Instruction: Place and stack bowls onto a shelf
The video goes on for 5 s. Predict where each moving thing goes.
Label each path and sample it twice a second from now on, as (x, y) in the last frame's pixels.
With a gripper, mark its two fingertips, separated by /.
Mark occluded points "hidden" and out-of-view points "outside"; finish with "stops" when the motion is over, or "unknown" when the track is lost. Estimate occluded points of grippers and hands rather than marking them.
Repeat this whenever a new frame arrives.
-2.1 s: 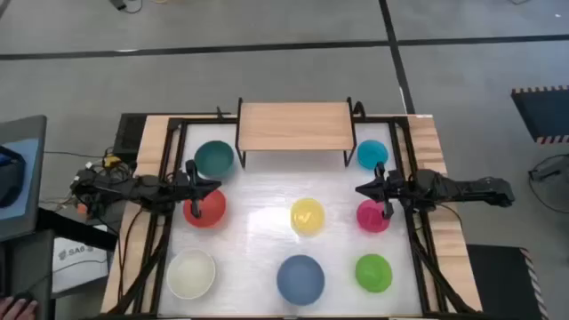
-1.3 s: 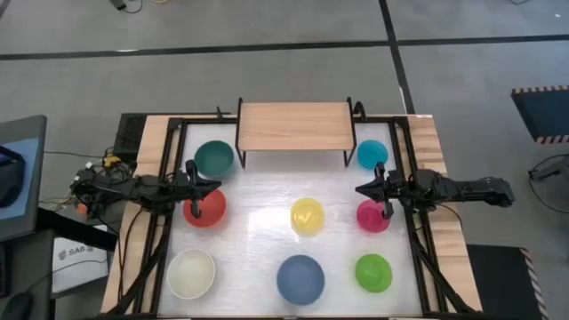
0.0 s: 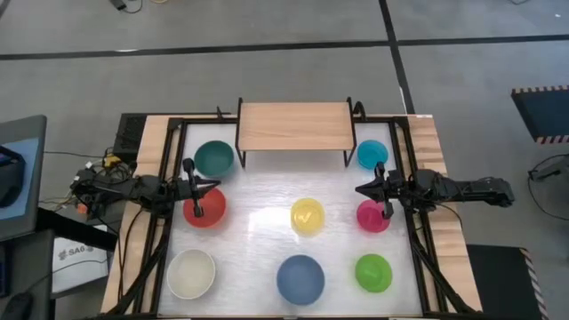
small cyan bowl: (373, 155) (373, 155) (373, 155) (373, 155) (373, 155) (373, 155) (373, 155) (372, 154) (378, 123) (362, 111) (328, 121)
robot's left gripper: (221, 183)/(221, 183) (210, 159)/(210, 159) (205, 138)/(205, 138) (209, 135)/(214, 135) (202, 132)/(209, 131) (209, 130)/(217, 130) (209, 123)/(217, 124) (208, 113)/(215, 115) (210, 116)/(216, 119) (215, 121)/(220, 124) (220, 127)/(225, 131)
robot's right gripper: (355, 190)/(355, 189) (356, 187)/(356, 186) (376, 141)/(377, 141) (372, 141)/(373, 140) (366, 133)/(372, 133) (386, 139)/(396, 139) (384, 158)/(391, 160) (385, 158)/(387, 158) (396, 126)/(396, 126) (373, 99)/(373, 99) (336, 116)/(336, 116)

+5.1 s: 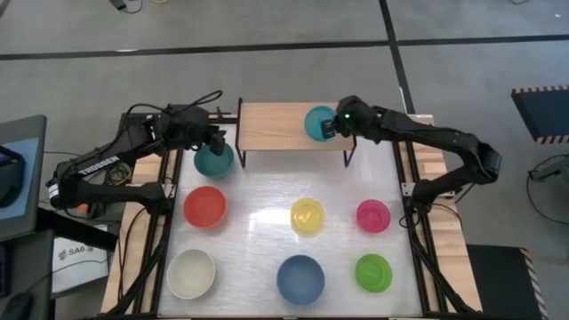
small pink bowl: (373, 216) (373, 216) (373, 216) (373, 216) (373, 216) (373, 215) (368, 208) (348, 204) (342, 169) (338, 143) (335, 136)
robot's left gripper: (221, 127)/(226, 130) (222, 127)/(227, 131) (223, 128)/(228, 132) (231, 135)/(234, 141) (249, 143)/(252, 148) (266, 165)/(269, 170) (266, 164)/(270, 169) (268, 160)/(272, 165) (291, 155)/(298, 166) (318, 136)/(326, 148) (318, 125)/(324, 133)
robot's right gripper: (334, 119)/(335, 119) (338, 117)/(340, 117) (343, 111)/(353, 110) (362, 168)/(371, 163) (374, 205)/(381, 198) (378, 204)/(384, 198) (374, 201)/(374, 201) (353, 196)/(353, 196) (342, 163)/(343, 163) (353, 131)/(354, 131) (347, 127)/(347, 126)

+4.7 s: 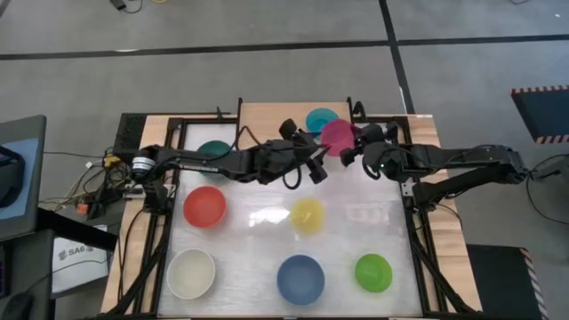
small pink bowl: (339, 138) (333, 135) (325, 123) (317, 111) (317, 111) (322, 121) (322, 126) stops
robot's left gripper: (322, 131)/(330, 143) (319, 127)/(321, 128) (319, 121)/(319, 121) (307, 101)/(307, 101) (313, 99)/(313, 99) (317, 107)/(317, 107) (313, 102)/(317, 108) (316, 96)/(321, 102) (306, 95)/(311, 103) (287, 112)/(291, 119) (276, 139)/(279, 147)
robot's right gripper: (351, 127)/(352, 127) (346, 127)/(348, 126) (340, 130)/(346, 122) (349, 111)/(357, 103) (349, 114)/(358, 107) (357, 123)/(366, 118) (359, 124)/(368, 120) (365, 137)/(374, 132) (358, 149)/(367, 144) (361, 174)/(369, 169) (368, 240)/(372, 234)

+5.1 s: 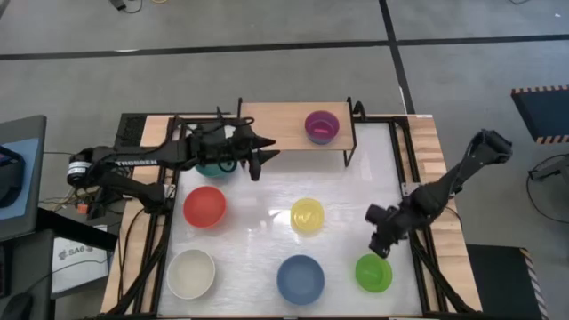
lime green bowl: (373, 273) (373, 273) (373, 268) (341, 201) (317, 134) (313, 112) (323, 118) (322, 122) stops
robot's left gripper: (277, 141)/(280, 150) (276, 143)/(280, 152) (275, 140)/(278, 148) (272, 132)/(276, 140) (269, 138)/(273, 145) (265, 144)/(269, 151) (264, 143)/(269, 150) (264, 142)/(269, 150) (265, 143)/(269, 150) (266, 146)/(270, 152) (269, 151)/(273, 158)
robot's right gripper: (370, 247)/(374, 240) (376, 267)/(379, 259) (375, 255)/(375, 255) (344, 193)/(344, 192) (325, 123)/(325, 123) (322, 102)/(323, 102) (330, 110)/(333, 109) (329, 114)/(336, 111) (323, 139)/(331, 134) (326, 196)/(333, 190) (317, 213)/(322, 207)

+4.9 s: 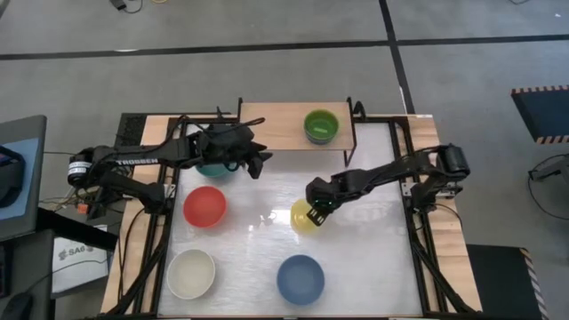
small yellow bowl: (308, 215) (309, 210) (309, 198) (310, 191) (315, 168) (322, 127) stops
robot's left gripper: (268, 148)/(273, 155) (275, 165)/(279, 172) (301, 176)/(305, 184) (303, 178)/(304, 181) (311, 155)/(311, 155) (314, 101)/(314, 101) (314, 105)/(314, 105) (307, 104)/(313, 110) (300, 107)/(305, 114) (282, 149)/(288, 158) (249, 176)/(255, 184)
robot's right gripper: (316, 211)/(322, 205) (316, 198)/(316, 197) (317, 185)/(318, 184) (320, 179)/(321, 179) (326, 161)/(332, 155) (353, 133)/(361, 128) (346, 147)/(355, 142) (345, 150)/(354, 145) (336, 179)/(344, 172) (314, 233)/(317, 223) (299, 240)/(305, 232)

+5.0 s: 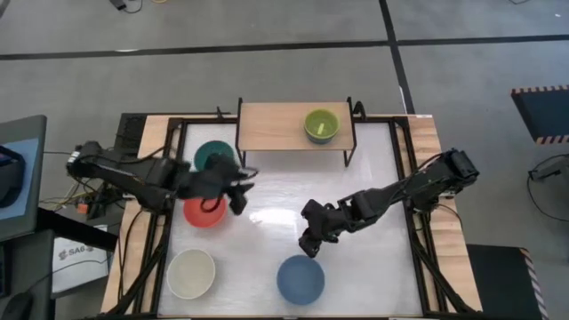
large blue bowl: (300, 280) (300, 280) (300, 280) (298, 273) (287, 250) (280, 244) (276, 215) (266, 145) (264, 117) (268, 116) (272, 115)
robot's left gripper: (249, 176)/(255, 184) (255, 211)/(259, 220) (265, 232)/(267, 242) (266, 228)/(268, 238) (273, 224)/(275, 235) (273, 223)/(273, 224) (270, 193)/(270, 193) (251, 118)/(251, 118) (253, 113)/(253, 113) (253, 102)/(258, 104) (229, 107)/(234, 112)
robot's right gripper: (299, 240)/(305, 232) (309, 248)/(316, 241) (300, 264)/(307, 255) (305, 256)/(306, 255) (300, 229)/(300, 228) (294, 226)/(295, 224) (298, 214)/(307, 203) (317, 209)/(325, 196) (340, 188)/(349, 177) (347, 177)/(355, 167) (346, 161)/(355, 153)

